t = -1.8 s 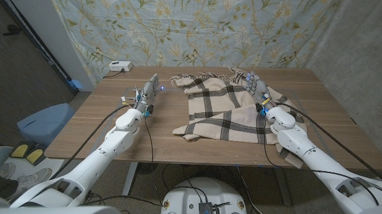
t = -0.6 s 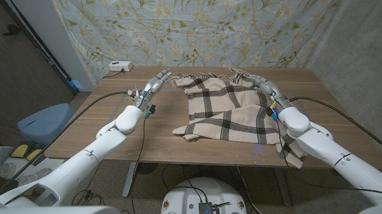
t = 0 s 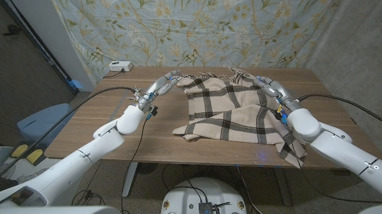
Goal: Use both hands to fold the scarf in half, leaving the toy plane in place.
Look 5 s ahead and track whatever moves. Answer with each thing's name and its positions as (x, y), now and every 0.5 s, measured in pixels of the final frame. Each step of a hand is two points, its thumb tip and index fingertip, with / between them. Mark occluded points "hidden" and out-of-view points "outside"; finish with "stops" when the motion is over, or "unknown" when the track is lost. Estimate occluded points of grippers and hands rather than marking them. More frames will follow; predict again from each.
left robot hand: (180, 78)/(180, 71) (189, 84)/(188, 74) (195, 92)/(196, 78) (199, 100)/(201, 87) (201, 108)/(203, 94) (204, 116)/(204, 100) (205, 121)/(207, 106) (207, 125)/(210, 111) (206, 127)/(210, 113) (204, 129)/(211, 115) (203, 129)/(213, 115)
right robot hand: (257, 82)/(252, 79) (258, 87)/(260, 82) (264, 97)/(263, 89) (263, 104)/(266, 96) (265, 112)/(267, 104) (267, 121)/(268, 112) (268, 130)/(272, 121) (270, 136)/(274, 127) (272, 139)/(274, 129) (274, 141)/(275, 132) (274, 140)/(276, 132)

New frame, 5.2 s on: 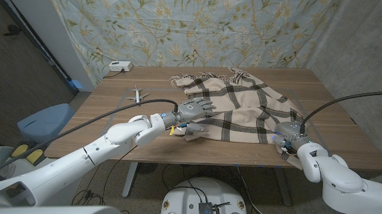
beige plaid scarf: (238, 112) (238, 111) (238, 111) (238, 111) (238, 109) (238, 105) (239, 103) (240, 101) (237, 97) (232, 90) (228, 84)
left robot hand: (204, 130)/(215, 114) (204, 132)/(214, 121) (205, 131)/(213, 121) (206, 131)/(213, 122) (209, 123)/(212, 117) (212, 112)/(211, 106) (212, 101)/(210, 96) (212, 88)/(209, 83) (212, 74)/(209, 68) (212, 61)/(208, 56) (207, 49)/(204, 44)
right robot hand: (273, 139)/(276, 131) (272, 137)/(276, 131) (273, 136)/(276, 129) (274, 136)/(276, 128) (276, 130)/(278, 124) (284, 117)/(288, 113) (295, 106)/(301, 104) (298, 93)/(306, 91) (293, 78)/(301, 76) (288, 62)/(295, 60) (279, 50)/(286, 47)

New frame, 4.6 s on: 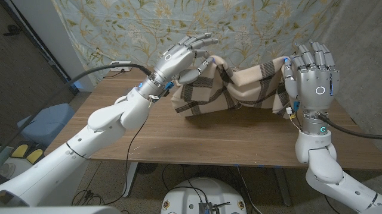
beige plaid scarf: (230, 89) (227, 83) (224, 78) (220, 74) (219, 74) (219, 76) (221, 79) (222, 82) (222, 90) stops
left robot hand: (211, 59)/(208, 54) (206, 47)/(203, 42) (201, 35)/(198, 30) (196, 25)/(193, 21) (191, 26)/(189, 22) (190, 32)/(190, 26) (191, 39)/(191, 32) (192, 46)/(190, 34) (194, 51)/(189, 36) (196, 58)/(193, 42) (196, 67)/(194, 50)
right robot hand: (286, 59)/(294, 57) (277, 48)/(284, 45) (267, 36)/(274, 33) (257, 26)/(263, 23) (245, 24)/(251, 21) (236, 26)/(241, 22) (231, 29)/(234, 24) (231, 32)/(232, 26) (234, 38)/(234, 30) (237, 46)/(238, 34) (239, 52)/(243, 39)

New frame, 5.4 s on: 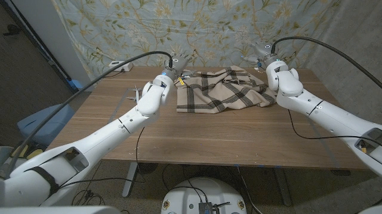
beige plaid scarf: (222, 90) (222, 90) (222, 90) (222, 90) (222, 90) (222, 90) (221, 90) (220, 90) (219, 90) (217, 89) (215, 87)
left robot hand: (196, 73)/(191, 56) (195, 80)/(189, 68) (193, 88)/(186, 78) (191, 94)/(186, 84) (189, 97)/(186, 87) (188, 100)/(185, 90) (190, 101)/(186, 92) (192, 102)/(187, 94) (193, 104)/(188, 95) stops
right robot hand: (242, 58)/(250, 45) (246, 67)/(256, 57) (249, 76)/(260, 67) (253, 85)/(264, 76) (258, 91)/(267, 83) (261, 93)/(267, 85) (259, 91)/(265, 85) (258, 89)/(263, 84) (255, 84)/(260, 81) (249, 71)/(254, 68) (244, 58)/(248, 56)

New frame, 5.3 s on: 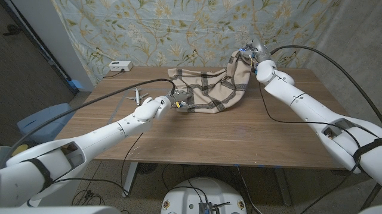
beige plaid scarf: (214, 86) (208, 83) (203, 80) (197, 78) (193, 80) (191, 84) (191, 88) (190, 90) stops
left robot hand: (192, 106)/(192, 95) (192, 106)/(192, 95) (193, 106)/(192, 95) (193, 105)/(192, 95) (193, 105)/(192, 95) (192, 106)/(191, 95) (189, 105)/(187, 95) (183, 100)/(180, 91) (178, 90)/(175, 80) (175, 83)/(174, 73) (176, 78)/(176, 68)
right robot hand: (240, 50)/(245, 48) (223, 42)/(227, 40) (206, 35)/(210, 32) (189, 28)/(192, 25) (172, 35)/(175, 32) (163, 53)/(166, 49) (160, 70)/(162, 66) (163, 77)/(163, 72) (169, 76)/(167, 71) (172, 67)/(170, 61) (182, 49)/(180, 44)

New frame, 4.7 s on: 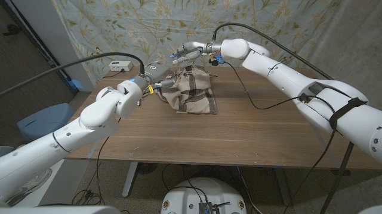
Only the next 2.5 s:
left robot hand: (175, 81)/(174, 72) (177, 75)/(177, 65) (176, 62)/(174, 48) (164, 55)/(161, 42) (155, 59)/(155, 44) (155, 61)/(153, 47)
right robot hand: (173, 62)/(171, 56) (187, 39)/(186, 35) (206, 27)/(205, 23) (224, 21)/(226, 18) (244, 20)/(242, 38) (263, 29)/(258, 46)

